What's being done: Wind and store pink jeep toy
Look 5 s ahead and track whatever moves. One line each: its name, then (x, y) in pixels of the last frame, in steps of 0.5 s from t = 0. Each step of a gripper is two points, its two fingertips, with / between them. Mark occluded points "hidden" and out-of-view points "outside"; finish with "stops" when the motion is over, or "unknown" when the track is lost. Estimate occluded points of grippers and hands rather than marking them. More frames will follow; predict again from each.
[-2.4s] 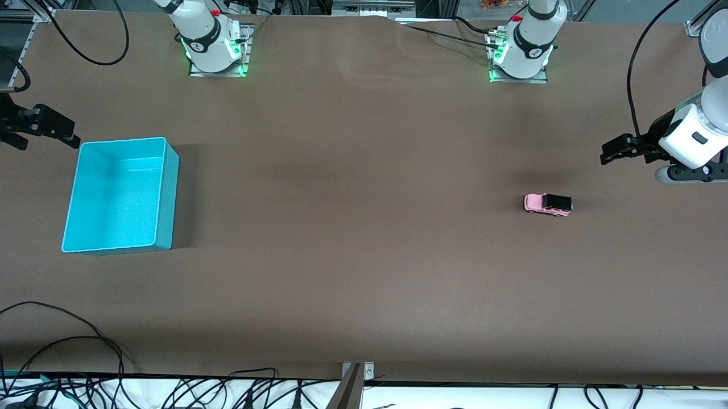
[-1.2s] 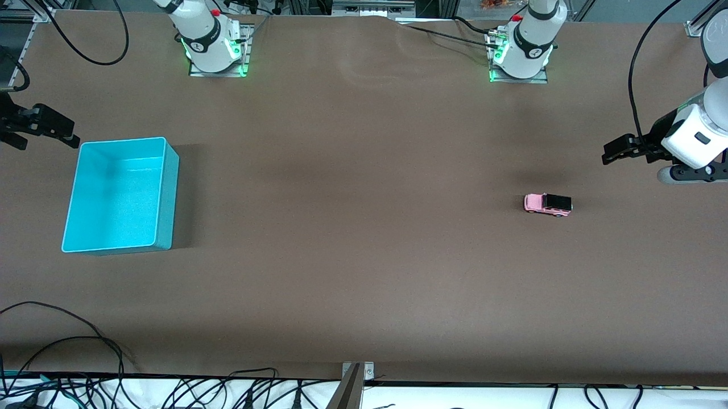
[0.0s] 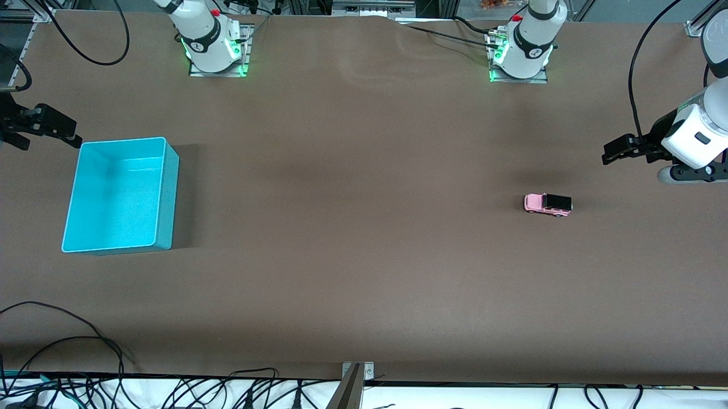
robot's left gripper: (606, 160)/(646, 159) (606, 160)/(646, 159) (606, 161)/(646, 159) (605, 161)/(646, 159) (605, 161)/(646, 160) (605, 161)/(646, 160) (605, 161)/(646, 160) (605, 161)/(646, 160) (605, 162)/(645, 160) (600, 180)/(632, 163) (599, 208)/(612, 175)

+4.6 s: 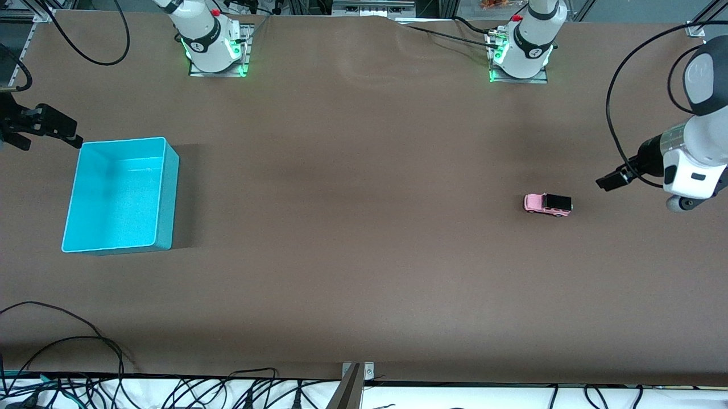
pink toy jeep: (548, 204) (548, 204) (548, 204) (548, 204) (548, 204) (548, 204) (548, 207) (540, 210) (518, 211) (510, 210) (519, 212)
robot's left gripper: (600, 186)/(629, 164) (597, 213)/(605, 179) (578, 220)/(575, 189) (566, 221)/(563, 191) (558, 221)/(558, 193) (554, 218)/(555, 194) (554, 214)/(554, 199) (547, 220)/(546, 205) (521, 217)/(520, 202) (514, 218)/(513, 203) (521, 219)/(520, 204)

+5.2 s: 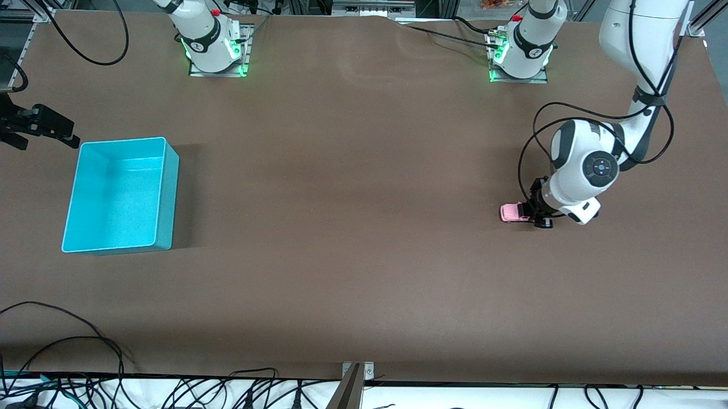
pink toy jeep: (523, 212) (559, 215) (577, 215) (555, 214) (493, 212) (415, 209) (345, 207) (288, 204) (230, 201) (196, 199) (196, 199)
robot's left gripper: (533, 220)/(531, 205) (570, 222)/(568, 207) (590, 223)/(588, 208) (611, 228)/(608, 197) (631, 225)/(637, 192) (661, 218)/(688, 191) (669, 208)/(710, 197) (654, 204)/(698, 199) (649, 198)/(694, 195) (645, 195)/(689, 193) (643, 195)/(686, 192)
robot's right gripper: (28, 145)/(76, 144) (28, 145)/(76, 144) (28, 145)/(76, 144) (28, 145)/(76, 144) (28, 145)/(76, 144) (28, 145)/(76, 144) (29, 145)/(76, 143) (28, 145)/(76, 143) (28, 145)/(75, 143) (36, 148)/(83, 146) (42, 153)/(88, 150)

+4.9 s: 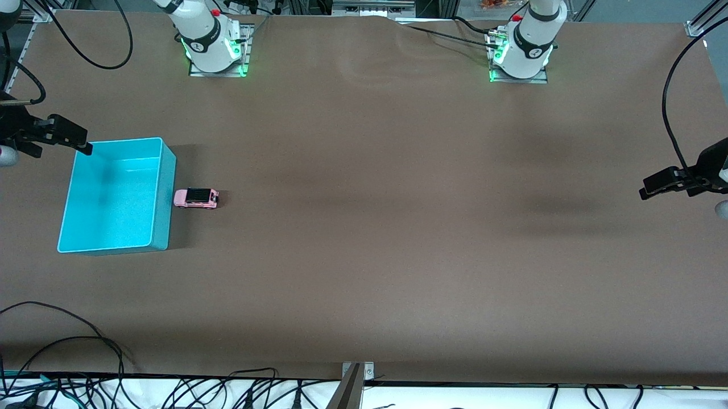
robot's right gripper: (42, 153)/(88, 150) (47, 150)/(93, 150) (50, 127)/(94, 129) (48, 122)/(93, 124) (85, 156)/(125, 158) (130, 166)/(165, 167) (156, 170)/(187, 172) (180, 169)/(203, 184) (194, 173)/(206, 195) (186, 183)/(193, 207) (189, 186)/(194, 211)

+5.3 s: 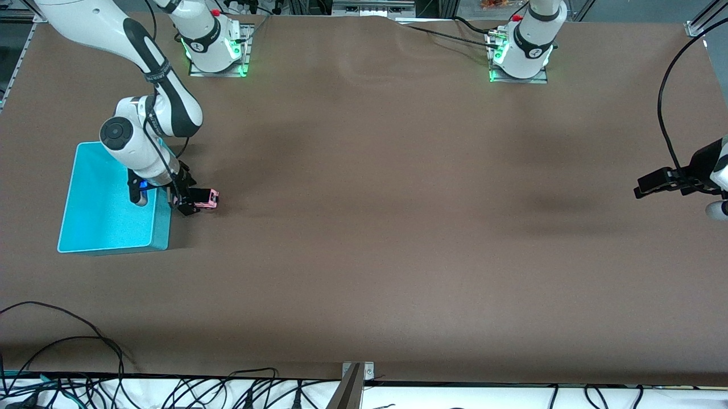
pink toy jeep: (196, 199) (196, 199) (192, 202) (188, 209) (175, 209) (155, 205) (124, 198) (115, 197) (113, 194) (117, 190) (118, 190)
robot's right gripper: (193, 186)/(196, 211) (196, 189)/(199, 209) (193, 198)/(195, 212) (188, 204)/(189, 219) (186, 212)/(189, 227) (149, 199)/(163, 210) (118, 190)/(135, 196) (106, 193)/(124, 197) (105, 191)/(122, 195) (110, 187)/(126, 192) (106, 186)/(134, 193)

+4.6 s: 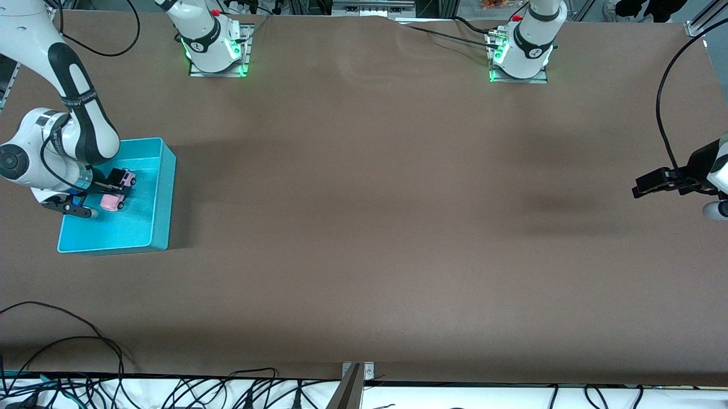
robot's right gripper: (110, 187)/(128, 191) (103, 184)/(132, 191) (83, 176)/(114, 184) (65, 161)/(103, 168) (51, 143)/(92, 150) (57, 121)/(99, 127) (78, 147)/(117, 154) (70, 127)/(113, 131) (73, 108)/(116, 111) stops

